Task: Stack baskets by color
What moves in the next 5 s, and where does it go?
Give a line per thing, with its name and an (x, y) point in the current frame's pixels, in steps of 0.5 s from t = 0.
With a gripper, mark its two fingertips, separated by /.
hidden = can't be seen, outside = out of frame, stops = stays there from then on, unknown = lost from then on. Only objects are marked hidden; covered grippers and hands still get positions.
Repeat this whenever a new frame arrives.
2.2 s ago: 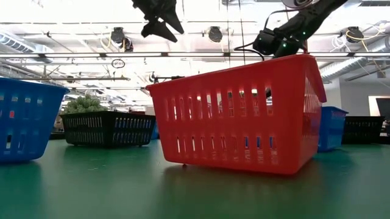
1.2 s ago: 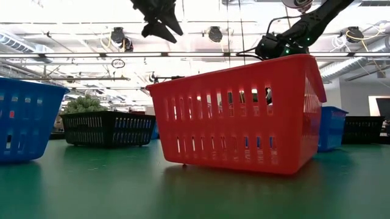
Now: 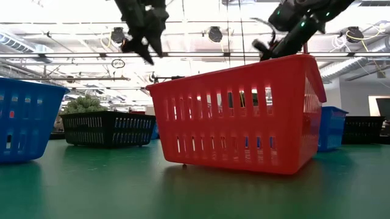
blue slotted basket: (15, 120) (15, 120) (15, 120) (15, 120) (15, 120) (30, 89) (44, 59) (72, 41) (125, 61) (135, 70) (137, 86)
robot's left gripper: (154, 66)/(162, 59) (102, 63)/(107, 53) outside outside outside outside outside (112, 41)/(111, 40) (135, 53)/(135, 53) (145, 56)/(145, 56) (147, 76)/(147, 76)
robot's right gripper: (254, 76)/(263, 82) (253, 42)/(259, 52) (258, 11)/(263, 26) outside/(275, 5) outside outside outside/(277, 2) outside/(270, 13) (265, 1)/(268, 17) (263, 1)/(267, 17) (261, 7)/(265, 21)

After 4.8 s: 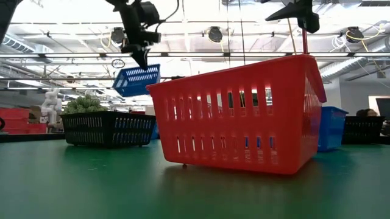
blue slotted basket: (137, 81) (137, 94) (136, 105) (135, 110) (137, 113) (140, 118) stops
robot's left gripper: (147, 70)/(147, 70) (148, 81)/(148, 81) (148, 97)/(147, 98) (147, 100)/(147, 100) (146, 104)/(146, 104) (147, 108)/(146, 108) (149, 108)/(148, 108) (150, 95)/(148, 95) (144, 110)/(142, 110) (149, 101)/(149, 101) (149, 106)/(148, 107)
robot's right gripper: (261, 3)/(266, 19) (259, 13)/(264, 24) (258, 16)/(264, 27) stops

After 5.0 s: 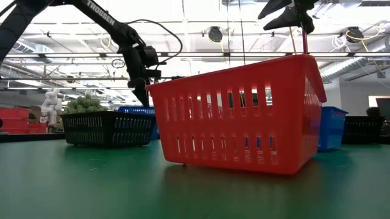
blue slotted basket: (140, 120) (140, 120) (136, 120) (135, 118) (133, 122) (131, 128) stops
robot's left gripper: (149, 106)/(148, 107) (148, 108)/(148, 108) (144, 107)/(144, 107) (143, 106)/(143, 106) (142, 108)/(142, 108) (146, 108)/(145, 109) (132, 110)/(132, 110) (126, 123)/(126, 123) (125, 123)/(125, 123) (136, 95)/(136, 95) (141, 60)/(140, 57)
robot's right gripper: (258, 18)/(264, 28) (258, 18)/(264, 28) (258, 18)/(264, 28) (258, 18)/(264, 28) (258, 18)/(264, 28) (258, 18)/(264, 28) (259, 20)/(265, 29) (259, 21)/(265, 30) (258, 19)/(264, 29) (253, 8)/(259, 20) (254, 9)/(259, 22)

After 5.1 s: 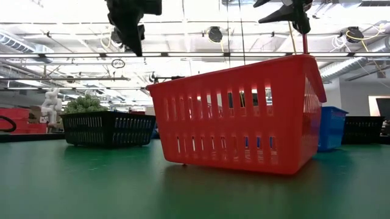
black slotted basket: (108, 129) (108, 129) (108, 129) (109, 129) (109, 129) (109, 129) (116, 130) (147, 79) (174, 34) (180, 33) (187, 31)
robot's left gripper: (140, 57)/(139, 53) (90, 85)/(93, 82) (89, 108)/(100, 106) (88, 120)/(97, 118) (56, 107)/(80, 106) (65, 114)/(91, 109) (85, 138)/(97, 133) (136, 92)/(136, 92) (161, 42)/(161, 42) (171, 29)/(171, 29) (177, 36)/(177, 36)
robot's right gripper: (254, 7)/(259, 21) outside outside outside outside/(272, 11) (254, 9)/(259, 26) (252, 1)/(256, 19) outside outside/(199, 6) (198, 6)/(204, 13) (194, 17)/(201, 20)

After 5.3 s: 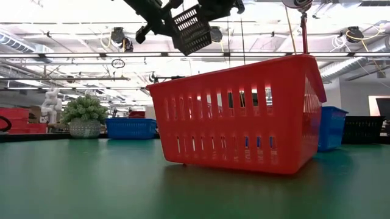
black slotted basket: (191, 30) (195, 31) (197, 29) (216, 18) (245, 7) (288, 31) (321, 52) (343, 72) (345, 87) (345, 98) (345, 107)
robot's left gripper: (179, 36)/(179, 35) (180, 35)/(180, 35) (181, 29)/(192, 11) (161, 16)/outside (135, 29)/(143, 13) (137, 32)/(145, 19) (140, 34)/(147, 21) stops
robot's right gripper: (200, 20)/(207, 22) (204, 21)/(205, 21) (207, 22)/(207, 22) (215, 18)/(215, 18) (243, 7)/(243, 7) (280, 30)/(280, 31) (297, 50)/(297, 50) (315, 72)/(315, 72) (316, 84)/(315, 84) (317, 96)/(317, 96) (314, 101)/(314, 101)

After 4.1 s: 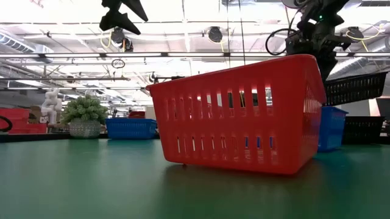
black slotted basket: (344, 90) (345, 100) (345, 109) (346, 115) (344, 118) (343, 120) (344, 126) (344, 127) (344, 127) (344, 127) (348, 127)
black slotted basket: (355, 130) (353, 130) (352, 130) (351, 130) (348, 130) (345, 130) (344, 130) (344, 130) (344, 130) (344, 130) (348, 130)
robot's left gripper: (141, 34)/(148, 21) (141, 34)/(148, 21) (141, 34)/(148, 21) (141, 34)/(148, 21) (143, 37)/(150, 25) (144, 38)/(151, 26) (144, 38)/(151, 26) (144, 38)/(151, 26) (148, 36)/(155, 24) stops
robot's right gripper: (316, 87)/(316, 87) (317, 97)/(317, 97) (314, 102)/(314, 102) (315, 102)/(312, 104) (313, 103)/(312, 104) (311, 104)/(311, 104) (311, 103)/(309, 105) (294, 91)/(295, 94) (278, 104)/(278, 105) (287, 117)/(287, 117) (298, 116)/(298, 116)

